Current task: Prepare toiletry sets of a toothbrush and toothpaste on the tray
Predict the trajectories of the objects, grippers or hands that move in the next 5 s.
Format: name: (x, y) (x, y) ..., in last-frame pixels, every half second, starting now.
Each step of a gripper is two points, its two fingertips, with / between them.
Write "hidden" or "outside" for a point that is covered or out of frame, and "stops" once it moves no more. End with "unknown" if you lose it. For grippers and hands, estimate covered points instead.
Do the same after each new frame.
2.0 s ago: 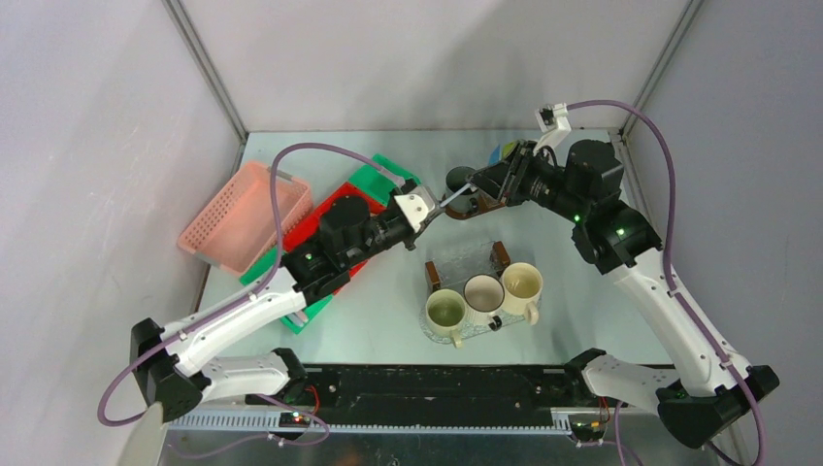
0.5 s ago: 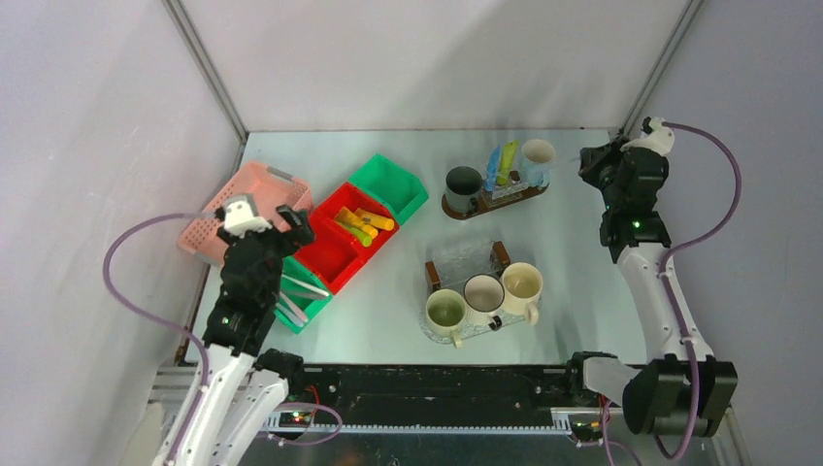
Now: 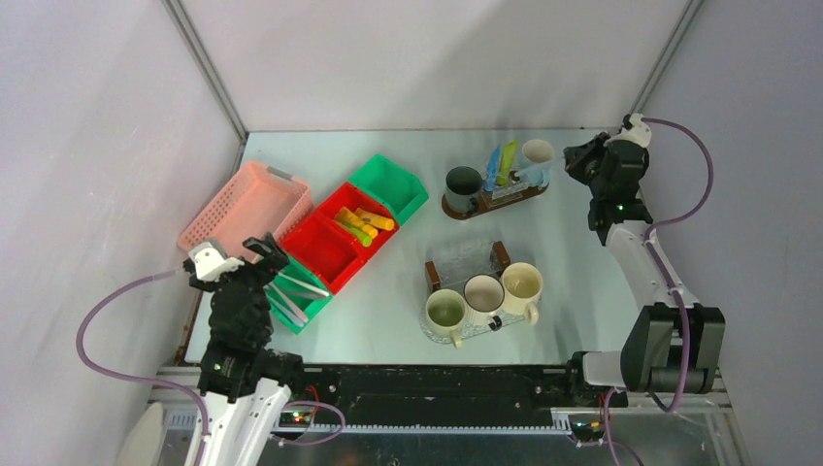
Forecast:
light blue toothbrush: (544, 163) (531, 169) (522, 170) (521, 176) stops
robot's left gripper: (232, 255)/(266, 233) (233, 256)/(268, 233) (232, 256)/(267, 234) (232, 255)/(267, 232) (231, 255)/(266, 232) (233, 256)/(268, 233) (242, 267)/(273, 240) (271, 294)/(289, 276) (283, 302)/(294, 291) (285, 310)/(293, 302) (289, 304)/(291, 303)
robot's right gripper: (571, 150)/(571, 150) (558, 154)/(558, 155) (549, 151)/(550, 152) (546, 164)/(546, 164) (543, 167)/(543, 168) (536, 161)/(561, 176) (563, 166)/(595, 183) (560, 177)/(594, 194) (563, 179)/(601, 194) stops

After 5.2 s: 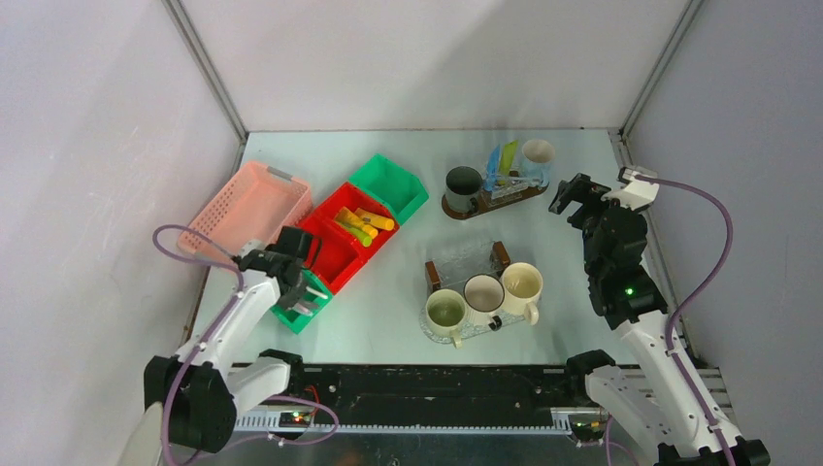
pink toothbrush: (289, 300) (289, 295) (295, 231) (324, 178) (392, 161) (445, 170) (457, 178) (465, 184) (470, 189) (490, 190) (500, 190)
robot's left gripper: (289, 301)/(290, 300) (283, 290)/(284, 289) (277, 242)/(278, 241) (320, 195)/(322, 195) (381, 186)/(382, 187) (424, 193)/(425, 194) (440, 198)/(441, 199) (445, 201)/(446, 203) (449, 204)/(450, 205) (409, 176)/(442, 211) (333, 184)/(377, 202)
robot's right gripper: (564, 182)/(605, 196) (558, 182)/(599, 194) (534, 190)/(575, 191) (524, 197)/(564, 189) (519, 181)/(557, 175) (492, 171)/(520, 169) (482, 164)/(497, 164) (484, 161)/(491, 161) (487, 161)/(488, 161) (506, 163)/(508, 163) (512, 159)/(514, 158)

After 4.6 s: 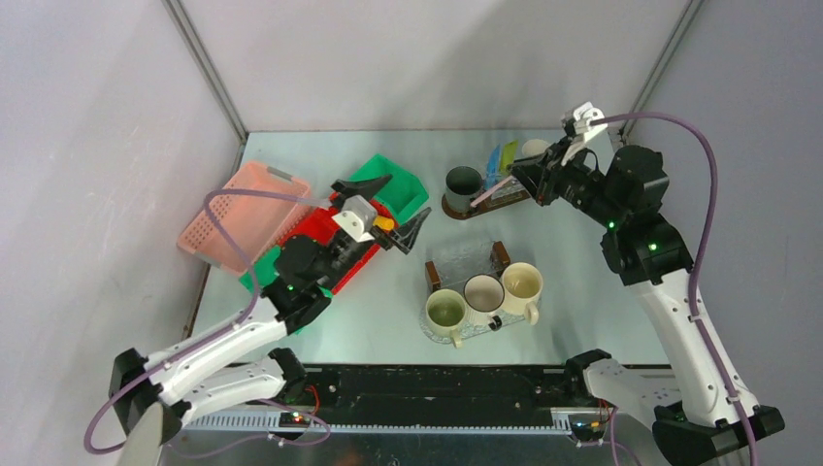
robot's left gripper: (393, 175)/(429, 206) (317, 187)/(363, 200) (287, 197)/(334, 203) (277, 199)/(324, 202) (273, 197)/(319, 199) (272, 196)/(317, 197) stops
robot's right gripper: (511, 163)/(513, 162) (511, 157)/(512, 155) (502, 168)/(503, 166) (498, 167)/(499, 165) (498, 168)/(499, 167) (500, 170)/(501, 169) (499, 174)/(500, 173) (495, 179)/(496, 178) stops

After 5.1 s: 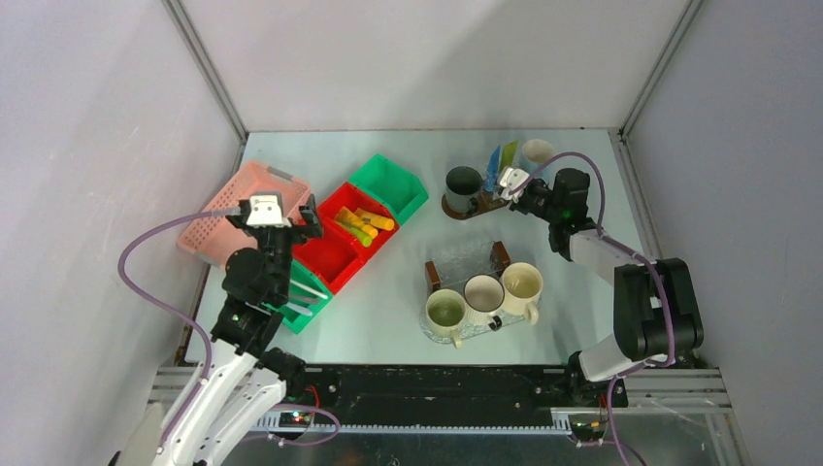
robot's left gripper: (266, 195)/(312, 194) (269, 197)/(313, 195) (263, 202)/(306, 195) (274, 235)/(312, 219) (307, 235)/(341, 217) (347, 214)/(373, 199) (368, 217)/(385, 208) (376, 230)/(393, 220) (381, 232)/(393, 225) (379, 229)/(388, 223) (367, 215)/(376, 209)
robot's right gripper: (498, 186)/(502, 178) (495, 193)/(515, 159) (518, 176)/(554, 146) (554, 192)/(596, 191) (564, 213)/(598, 230) (570, 214)/(607, 230) (578, 215)/(617, 232) stops

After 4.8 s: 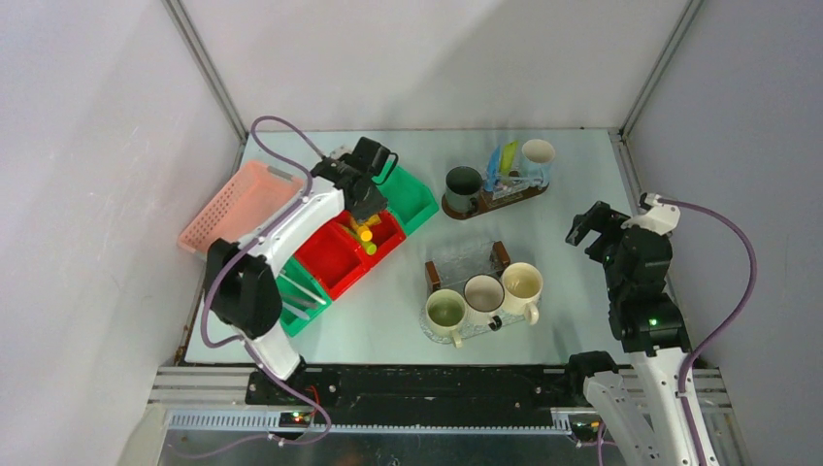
yellow toothpaste tube: (360, 224) (357, 208) (356, 195) (367, 176) (390, 170) (406, 174) (409, 179) (436, 185) (475, 196) (507, 221) (499, 244)
robot's left gripper: (369, 217)/(378, 211) (358, 211)/(368, 206) (345, 204)/(355, 199) (349, 192)/(357, 191) (367, 183)/(375, 188) (383, 190)/(389, 198) (385, 189)/(391, 198) (385, 190)/(399, 209) (371, 202)/(399, 223) (343, 214)/(378, 221) (329, 222)/(366, 228)
robot's right gripper: (578, 216)/(618, 233) (559, 211)/(598, 221) (509, 206)/(542, 204) (472, 185)/(498, 189) (451, 166)/(469, 180) (439, 148)/(450, 164) (431, 157)/(435, 164) (444, 161)/(444, 161) (499, 169)/(499, 169) (511, 205)/(511, 205) (492, 234)/(492, 234)

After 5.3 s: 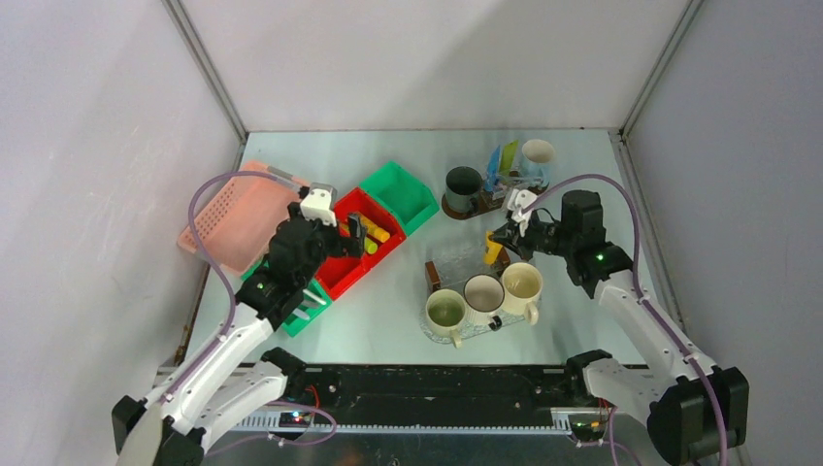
yellow toothpaste tube: (369, 228) (369, 228) (369, 228) (369, 228) (369, 228) (369, 228) (369, 228) (369, 228) (368, 226) (365, 217) (361, 209)
robot's left gripper: (328, 219)/(365, 226) (329, 217)/(366, 224) (328, 216)/(366, 224) (328, 216)/(366, 224) (333, 219)/(369, 220) (343, 214)/(373, 202) (372, 224)/(380, 221) (372, 232)/(384, 225) (373, 238)/(382, 231) (373, 232)/(380, 227) (365, 218)/(373, 211)
robot's right gripper: (490, 235)/(490, 235) (489, 235)/(489, 235) (486, 238)/(486, 238) (485, 243)/(487, 237) (493, 236)/(510, 208) (514, 227)/(541, 206) (521, 232)/(551, 211) (525, 233)/(556, 212) (522, 234)/(552, 212) (522, 233)/(553, 212) (516, 223)/(546, 202)

